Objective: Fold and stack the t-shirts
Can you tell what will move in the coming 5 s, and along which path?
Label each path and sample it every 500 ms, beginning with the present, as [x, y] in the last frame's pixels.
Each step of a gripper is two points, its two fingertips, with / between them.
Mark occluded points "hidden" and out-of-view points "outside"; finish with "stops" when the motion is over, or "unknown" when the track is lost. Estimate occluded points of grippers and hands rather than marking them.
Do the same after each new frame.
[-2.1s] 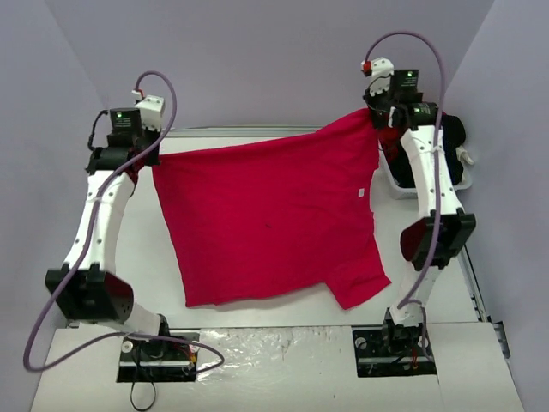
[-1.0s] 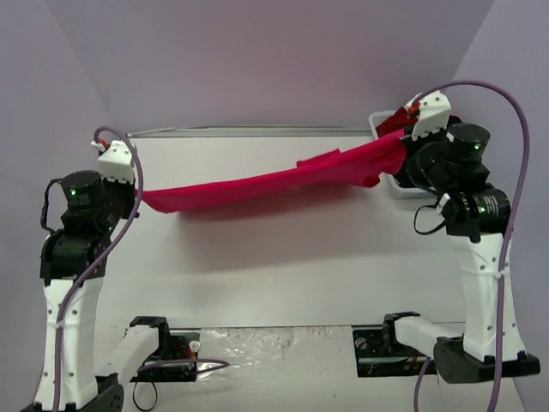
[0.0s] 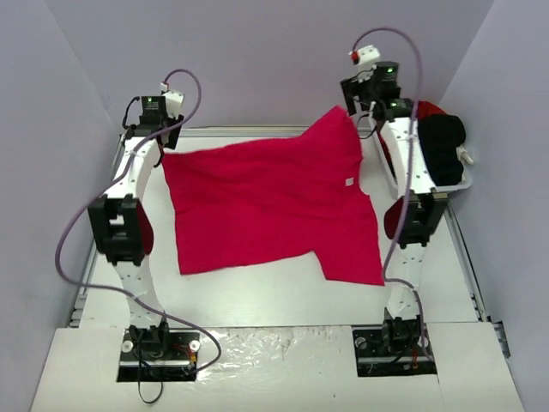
crimson t-shirt: [276, 202] [279, 206] [279, 206] [279, 206] [279, 206] [279, 206] [271, 202] [269, 200] [264, 200] stops
robot's left gripper: [153, 137]/[167, 142] [139, 148]/[166, 156] [178, 217]/[196, 236] [173, 246]/[185, 268] [176, 254]/[184, 273] [180, 258]/[181, 260] [169, 216]/[171, 218] [176, 211]/[178, 212] [169, 211]/[171, 212] stops
robot's right gripper: [351, 103]/[378, 92] [339, 155]/[365, 139] [358, 192]/[386, 175] [355, 219]/[381, 205] [359, 220]/[385, 207] [362, 224]/[388, 210] [370, 250]/[383, 227] [351, 269]/[351, 254] [344, 292]/[341, 277] [337, 300]/[334, 284] [336, 296]/[334, 284]

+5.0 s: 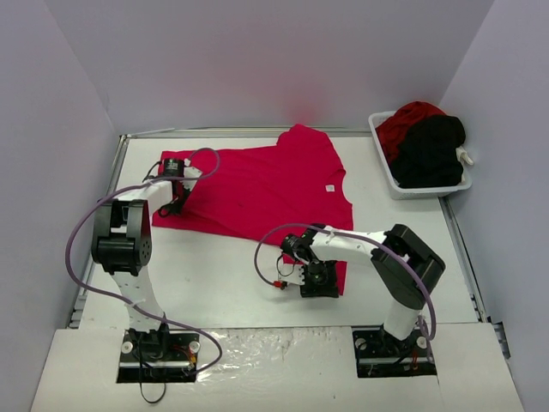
crimson t-shirt: [263, 200] [263, 200] [263, 200] [263, 202] [260, 207] [257, 209] [255, 206] [254, 201] stops
robot's left gripper: [169, 211]/[171, 212] [170, 212]/[172, 214] [170, 215]/[172, 216] [173, 218]/[175, 219] [163, 253]/[165, 255] [158, 265]/[159, 268] [159, 262]/[161, 264] [153, 238]/[155, 240] [158, 238]/[160, 240] [152, 229]/[165, 239] [148, 227]/[163, 238]
robot's right gripper: [335, 296]/[334, 284] [337, 296]/[336, 282] [336, 290]/[336, 288] [340, 277]/[341, 275] [352, 271]/[353, 269] [356, 268]/[357, 266] [344, 214]/[345, 213] [328, 187]/[329, 185] [323, 186]/[324, 185] [319, 178]/[320, 176] [312, 172]/[319, 164]

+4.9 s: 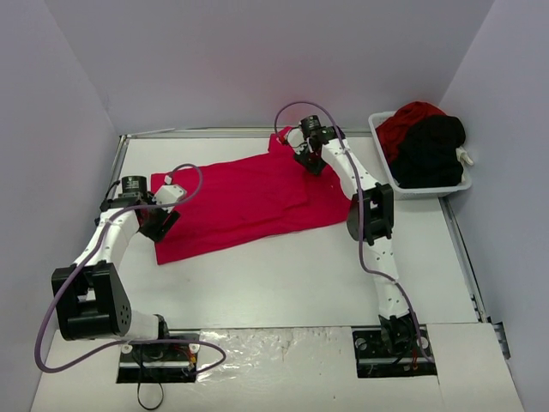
robot's left gripper: [147, 225]/[162, 236] [146, 226]/[162, 236] [147, 226]/[165, 235] [148, 227]/[165, 236] [148, 228]/[166, 237] [149, 228]/[166, 236] [150, 229]/[167, 237] [148, 232]/[166, 240] [147, 231]/[165, 239] [152, 240]/[165, 248] [152, 256]/[164, 267]
robot's right gripper: [315, 175]/[319, 170] [314, 176]/[320, 169] [310, 189]/[315, 183] [302, 201]/[307, 196] [303, 209]/[308, 203] [305, 211]/[306, 210] [302, 199]/[303, 198] [282, 193]/[286, 187] [295, 191]/[303, 181] [322, 198]/[330, 190] [345, 221]/[357, 211]

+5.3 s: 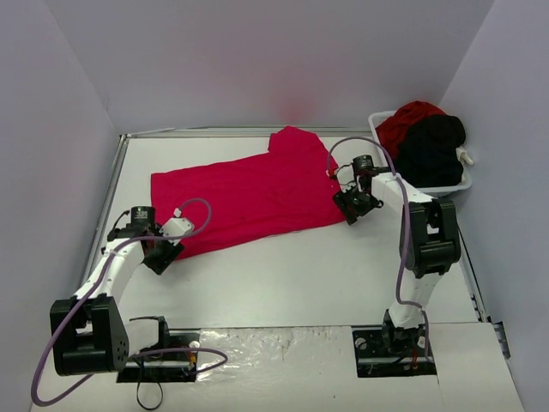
crimson t-shirt: [254, 198] [254, 198] [254, 198] [254, 198] [254, 198] [260, 205] [268, 217] [271, 224] stops
robot's left gripper: [150, 257]/[163, 268] [144, 256]/[159, 269] [149, 257]/[164, 271] [152, 250]/[166, 263] [161, 257]/[163, 259] [160, 259]/[162, 261] [163, 268]/[164, 271] [160, 273]/[164, 281] [159, 218]/[167, 225] [158, 188]/[168, 189] [157, 190]/[167, 190]
robot's right gripper: [349, 223]/[361, 214] [349, 220]/[350, 219] [349, 220]/[350, 219] [348, 220]/[350, 219] [349, 220]/[350, 219] [363, 235]/[365, 234] [376, 240]/[377, 239] [375, 251]/[387, 241] [360, 202]/[372, 193] [339, 172]/[349, 166] [330, 161]/[344, 158]

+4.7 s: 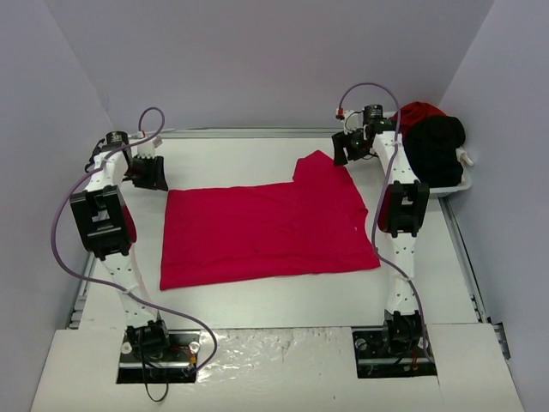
crimson t-shirt: [271, 226] [271, 226] [271, 226] [271, 226] [271, 226] [271, 226] [271, 225] [271, 225] [271, 228] [270, 234] [270, 241]
robot's left gripper: [158, 189]/[168, 189] [157, 190]/[167, 191] [161, 197]/[171, 196] [164, 198]/[175, 197] [171, 193]/[181, 193] [179, 194]/[181, 194] [177, 192]/[178, 192] [174, 187]/[176, 187] [172, 194]/[174, 194] [162, 208]/[163, 209] [163, 222]/[165, 223]
robot's right gripper: [335, 165]/[347, 159] [330, 162]/[342, 160] [329, 163]/[334, 163] [328, 165]/[329, 165] [325, 165]/[326, 165] [325, 165]/[326, 165] [329, 164]/[330, 164] [333, 157]/[334, 157] [337, 167]/[338, 166] [353, 178]/[354, 177] [355, 197]/[356, 196]

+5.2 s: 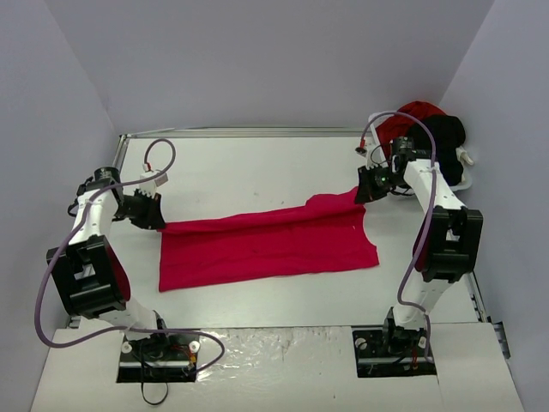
robot's left gripper: [163, 226]/[165, 227] [164, 231]/[165, 232] [163, 238]/[165, 240] [160, 239]/[168, 244] [158, 234]/[167, 239] stops
robot's right gripper: [355, 202]/[356, 202] [356, 212]/[357, 212] [356, 221]/[357, 221] [352, 237]/[361, 232] [352, 219]/[360, 214] [348, 212]/[353, 209] [352, 213]/[353, 212] [352, 215]/[353, 214] [348, 218]/[355, 213] [347, 223]/[352, 220] [350, 220]/[352, 218]

